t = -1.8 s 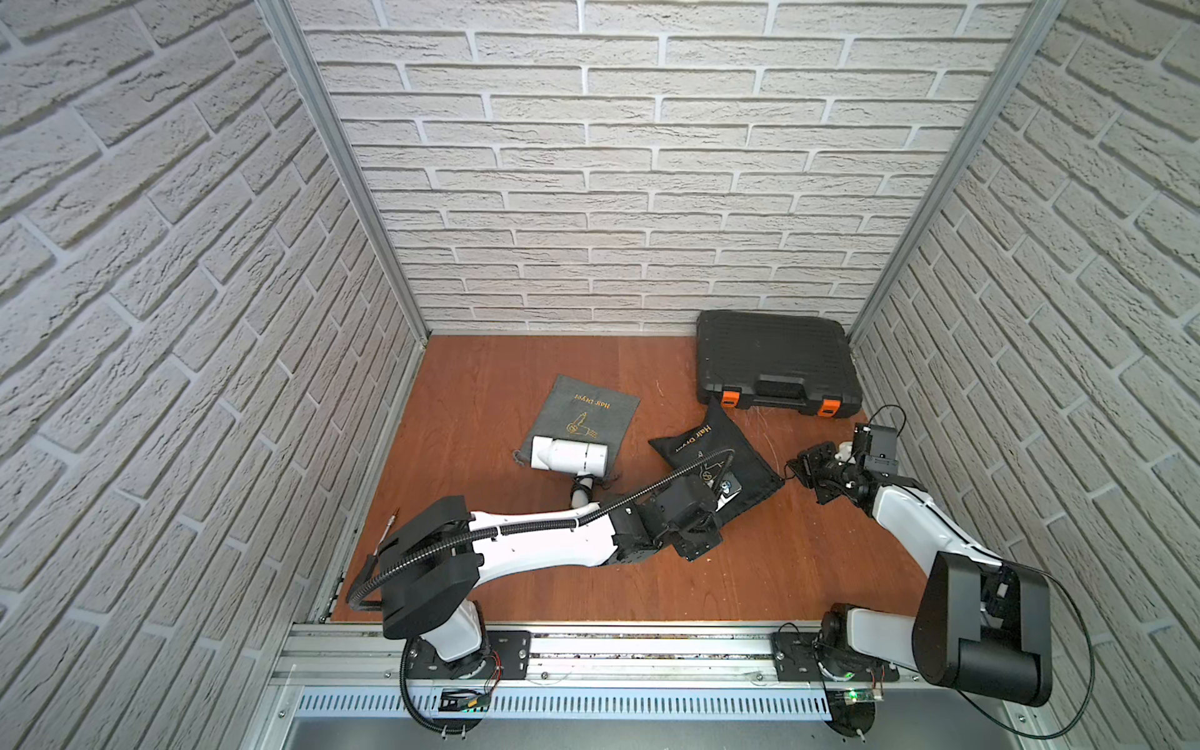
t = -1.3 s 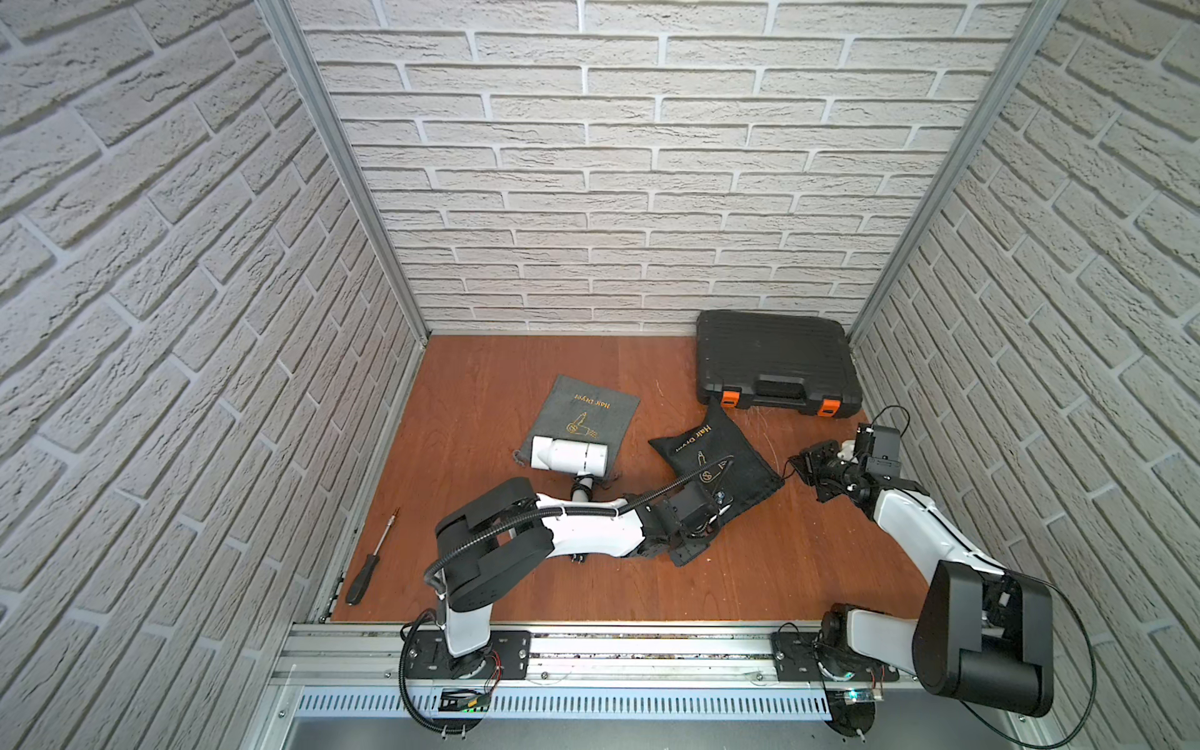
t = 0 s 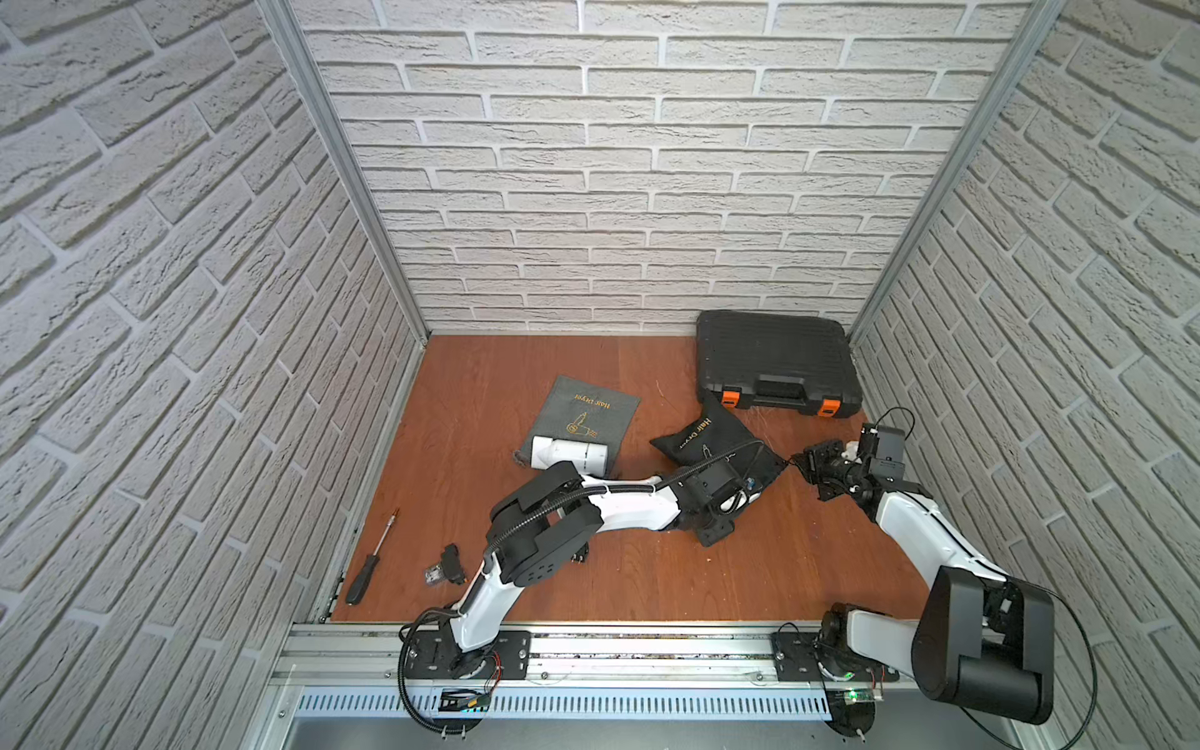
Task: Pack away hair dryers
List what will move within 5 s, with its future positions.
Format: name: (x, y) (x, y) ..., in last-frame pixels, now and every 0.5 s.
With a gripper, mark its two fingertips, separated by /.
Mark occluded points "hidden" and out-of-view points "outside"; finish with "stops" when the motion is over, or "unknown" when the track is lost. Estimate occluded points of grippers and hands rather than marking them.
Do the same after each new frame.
robot's left gripper: (714, 512)/(725, 529) (697, 512)/(698, 513) (667, 492)/(668, 493) (611, 459)/(612, 460) (550, 441)/(551, 441) (577, 447)/(579, 447) (698, 477)/(721, 495) (728, 483)/(756, 498) (697, 462)/(722, 471) (696, 464)/(726, 482) (687, 492)/(717, 510)
robot's right gripper: (795, 455)/(795, 456) (798, 457)/(798, 457) (809, 452)/(809, 452) (830, 461)/(830, 461) (849, 473)/(849, 473) (843, 482)/(843, 482) (848, 452)/(855, 474) (807, 452)/(819, 472) (770, 466)/(782, 484) (767, 465)/(779, 485) (767, 479)/(776, 500)

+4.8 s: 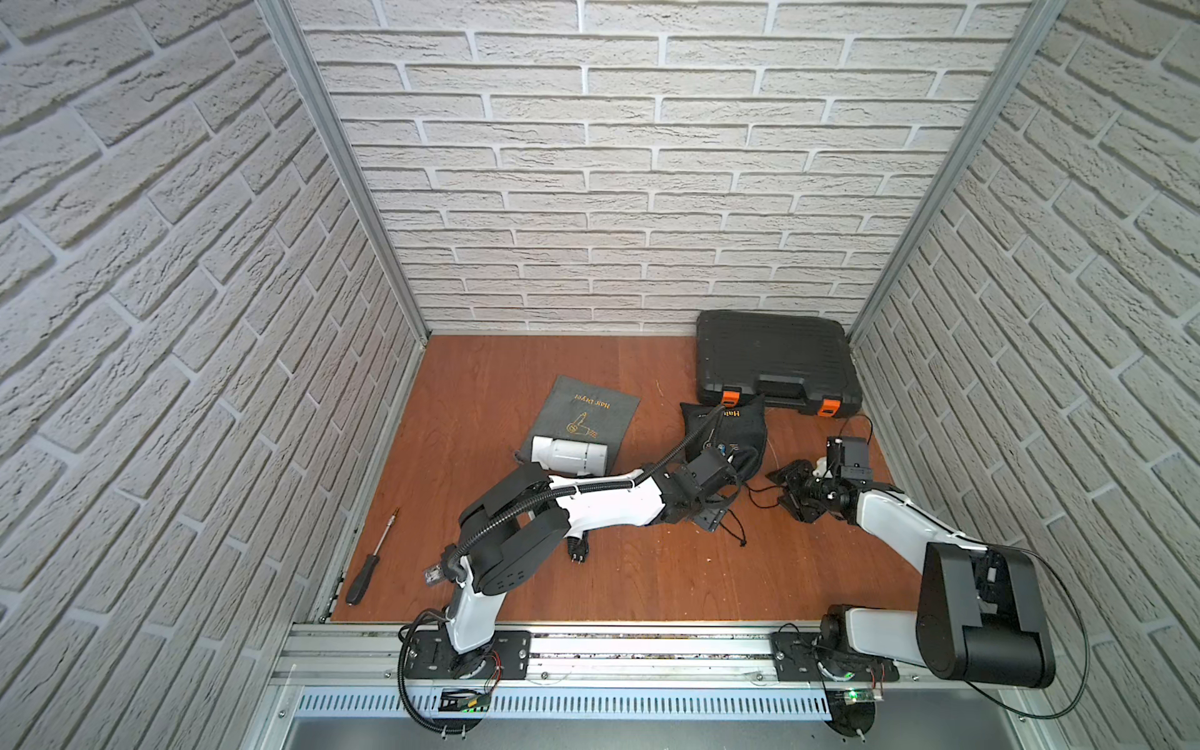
robot's left gripper: (692, 489)/(721, 509) (689, 494)/(719, 509) (700, 487)/(701, 488) (679, 485)/(680, 486) (678, 480)/(680, 481) (690, 470)/(692, 470) (691, 449)/(692, 449) (696, 445)/(697, 445) (701, 442)/(702, 442) (685, 437)/(686, 437) (687, 437)/(688, 438)
robot's right gripper: (769, 474)/(779, 495) (765, 490)/(772, 504) (772, 492)/(772, 492) (792, 490)/(792, 491) (802, 494)/(803, 494) (795, 465)/(807, 482) (759, 460)/(778, 465) (731, 468)/(751, 467) (729, 454)/(741, 452) (741, 451)/(742, 451) (766, 438)/(766, 438)

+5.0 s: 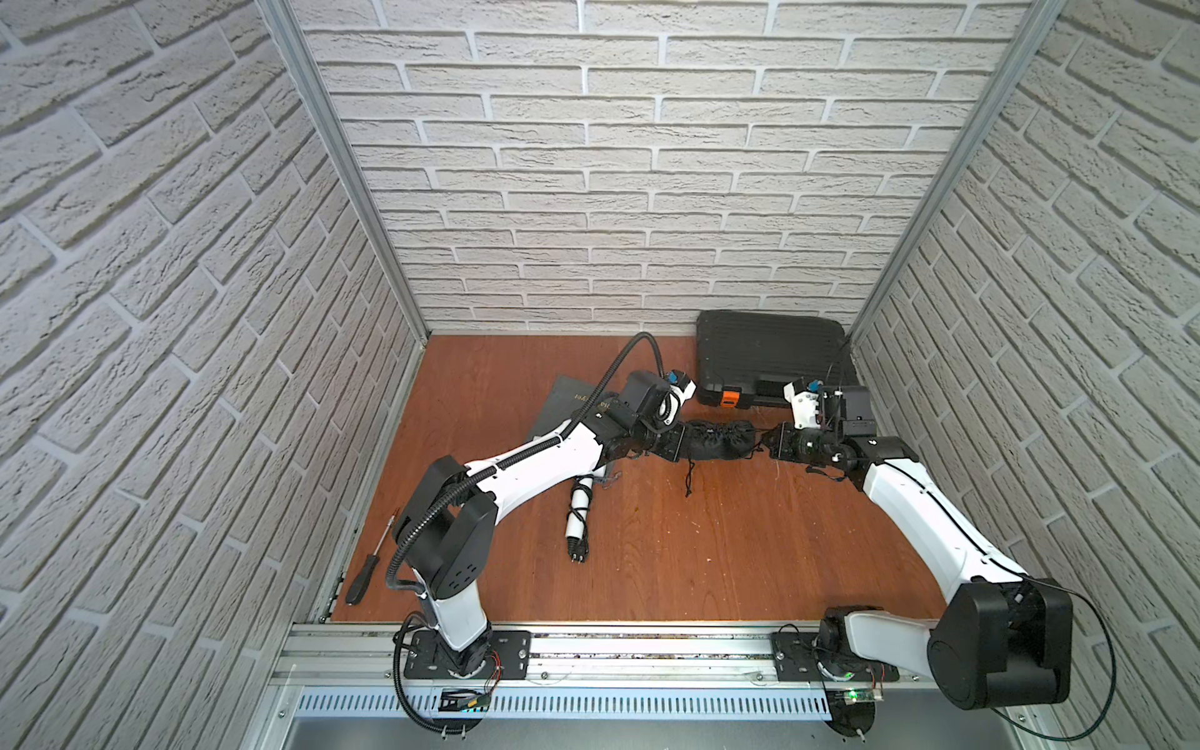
black drawstring bag: (716, 441) (714, 442) (714, 442) (724, 439) (733, 435) (737, 433) (737, 433) (737, 432) (737, 437) (753, 442) (757, 447)
robot's left gripper: (687, 437)/(688, 438) (683, 437)/(684, 438) (683, 441)/(684, 441) (693, 447)/(695, 448) (676, 467)/(706, 488) (686, 482)/(712, 509) (699, 469)/(723, 488) (693, 471)/(694, 472) (669, 447)/(670, 447) (707, 439)/(708, 440) (696, 451)/(732, 477)
robot's right gripper: (766, 438)/(766, 438) (766, 438)/(766, 439) (765, 436)/(765, 436) (760, 429)/(760, 429) (760, 431)/(760, 431) (761, 431)/(761, 431) (761, 432)/(761, 432) (777, 431)/(778, 432) (797, 449)/(797, 449) (812, 449)/(813, 451) (821, 415)/(837, 438)

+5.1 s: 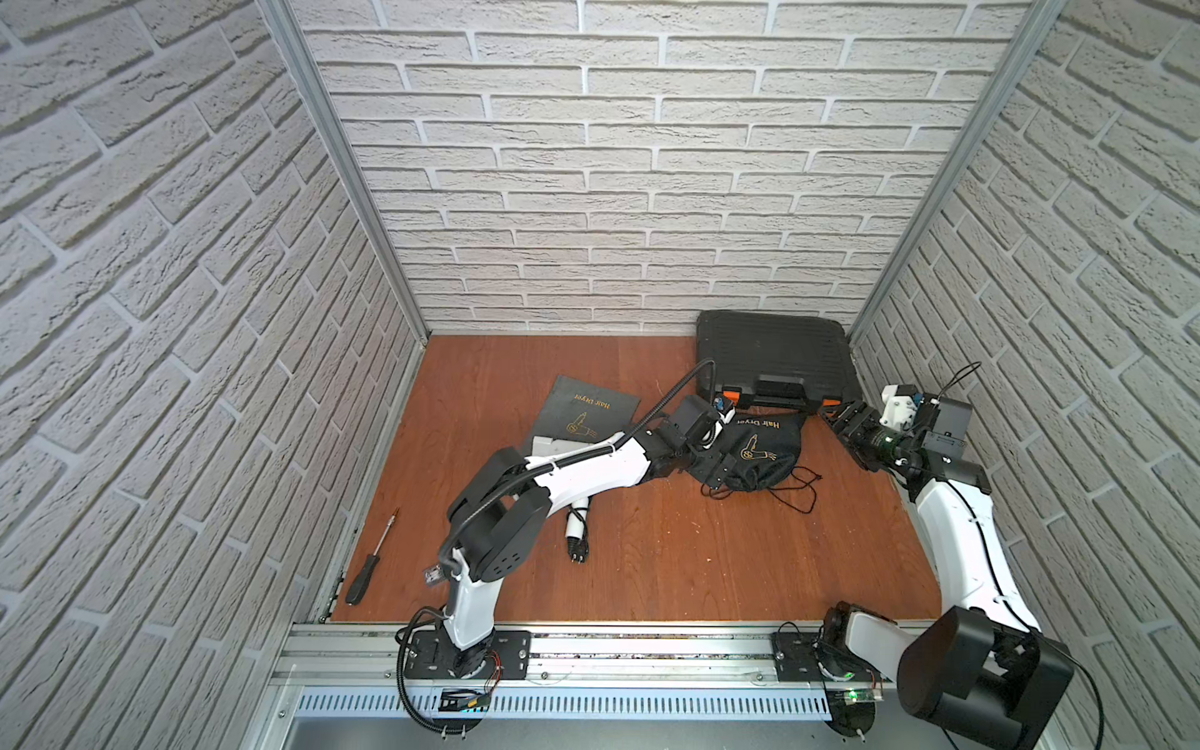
grey drawstring bag: (578, 426) (578, 426) (578, 426) (578, 426) (567, 428) (555, 434) stops
white hair dryer: (574, 482) (574, 482) (574, 482) (574, 482) (571, 483) (578, 484) (610, 484) (632, 482) (639, 482) stops
robot's left gripper: (692, 439)/(730, 466) (589, 435)/(635, 450) (471, 466)/(518, 447) (468, 483)/(513, 461) (472, 484)/(516, 462) (474, 483)/(519, 463) (504, 451)/(547, 440) (553, 432)/(588, 432) (602, 440)/(625, 448) (623, 446)/(639, 456) (628, 448)/(643, 458)
robot's right gripper: (820, 410)/(836, 433) (724, 430)/(744, 441) (603, 498)/(627, 496) (570, 508)/(599, 505) (568, 506)/(587, 505) (580, 510)/(596, 508) (629, 499)/(645, 494) (647, 504)/(660, 494) (663, 502)/(674, 490) stops

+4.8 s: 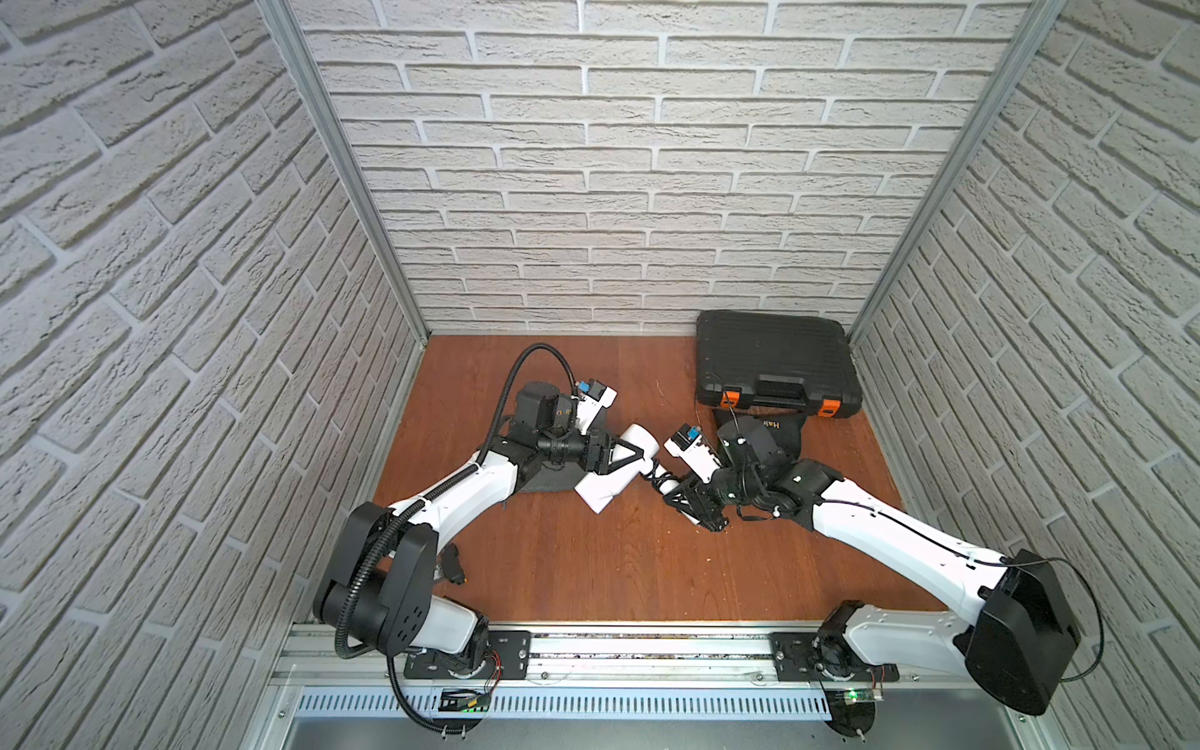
white hair dryer: (641, 480) (644, 478) (651, 475) (649, 459) (641, 452) (632, 454) (617, 450) (612, 446) (607, 443) (601, 438) (597, 428)
robot's left gripper: (627, 445)/(642, 456) (631, 449)/(646, 458) (637, 445)/(652, 452) (636, 432)/(658, 437) (623, 423)/(649, 428) (613, 424)/(642, 428) (596, 418)/(626, 420) (565, 402)/(591, 402) (580, 407)/(601, 410) (586, 403)/(605, 407) (581, 397)/(600, 400)
robot's right gripper: (664, 499)/(675, 486) (669, 494)/(680, 481) (672, 488)/(685, 478) (662, 469)/(677, 466) (648, 453)/(661, 454) (636, 453)/(649, 456) (621, 446)/(633, 450) (616, 458)/(630, 455) (632, 460)/(643, 454) (623, 458)/(626, 454) (617, 448)/(621, 445)

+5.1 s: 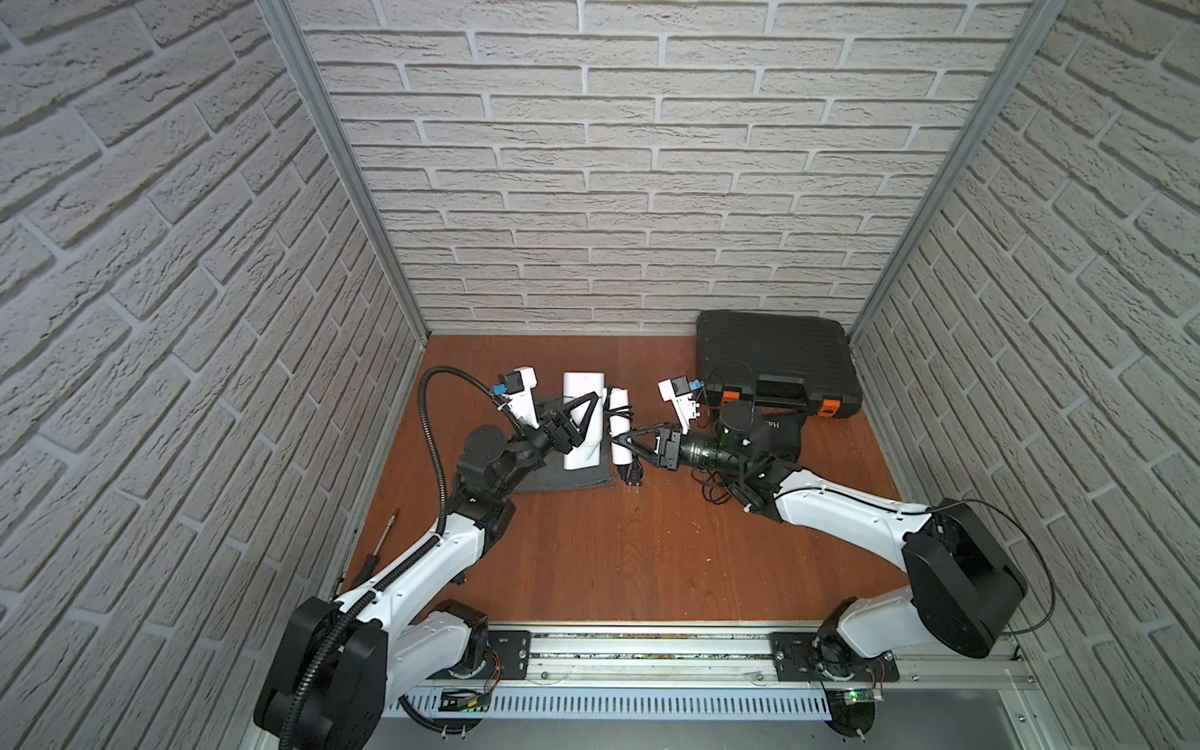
grey drawstring bag: (559, 442) (559, 442) (559, 442) (559, 442) (559, 442) (559, 442) (559, 442) (559, 442) (559, 442) (565, 438) (589, 422)
white hair dryer: (596, 426) (594, 412) (594, 410) (600, 427) (607, 443) (613, 447) (615, 448) (613, 442) (645, 439) (663, 451) (681, 450)
robot's left gripper: (579, 394)/(598, 397) (574, 384)/(594, 384) (571, 380)/(592, 378) (579, 398)/(601, 400) (588, 409)/(609, 413) (596, 411)/(615, 418) (598, 414)/(616, 421) (595, 412)/(623, 419) (526, 428)/(566, 421) (533, 474)/(544, 471) (593, 451)/(603, 449)
robot's right gripper: (616, 443)/(620, 441) (613, 424)/(618, 423) (611, 414)/(616, 413) (602, 448)/(612, 444) (604, 470)/(610, 465) (615, 470)/(620, 465) (626, 463)/(631, 460) (625, 455)/(629, 453) (655, 444)/(660, 447) (670, 457)/(678, 462) (692, 453)/(701, 458)

